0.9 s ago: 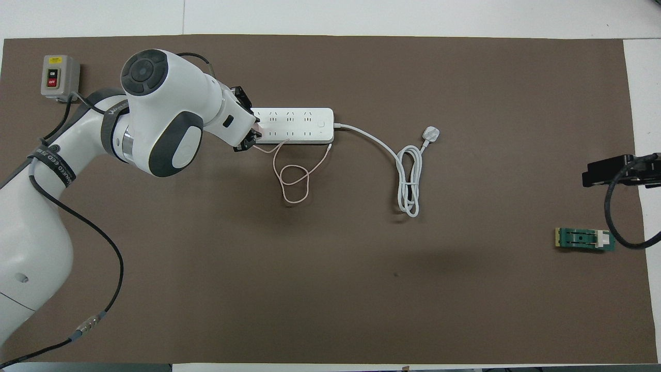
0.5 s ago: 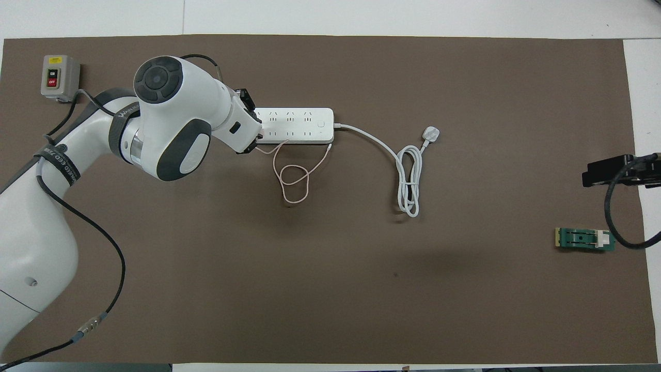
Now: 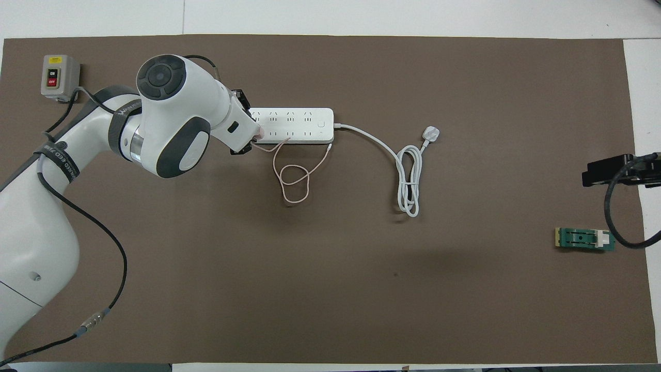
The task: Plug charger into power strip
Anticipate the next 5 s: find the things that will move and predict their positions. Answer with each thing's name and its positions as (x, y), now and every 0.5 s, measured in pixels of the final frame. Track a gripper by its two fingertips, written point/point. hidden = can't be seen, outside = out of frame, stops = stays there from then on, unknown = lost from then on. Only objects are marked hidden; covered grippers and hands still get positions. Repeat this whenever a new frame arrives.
robot's left gripper: (251, 139)/(250, 122) (273, 142)/(258, 107) (192, 149)/(159, 125) (78, 161)/(30, 170) (56, 174)/outside (63, 177)/(8, 186) (36, 167)/outside (47, 174)/outside (54, 191)/outside (42, 183)/outside (43, 180)/outside

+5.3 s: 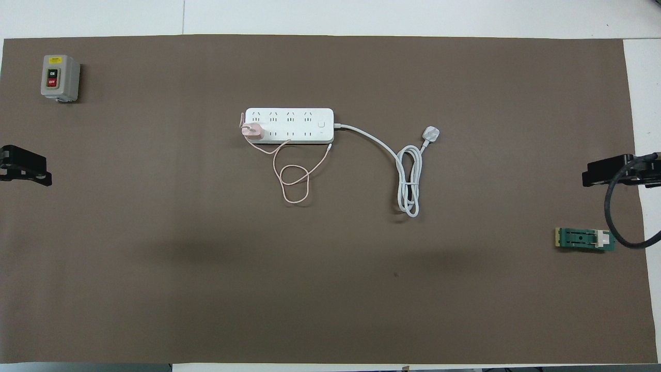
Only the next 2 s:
robot's left gripper: (43, 180)/outside (46, 177)/outside (47, 176)/outside (53, 175)/(0, 184) (52, 174)/outside

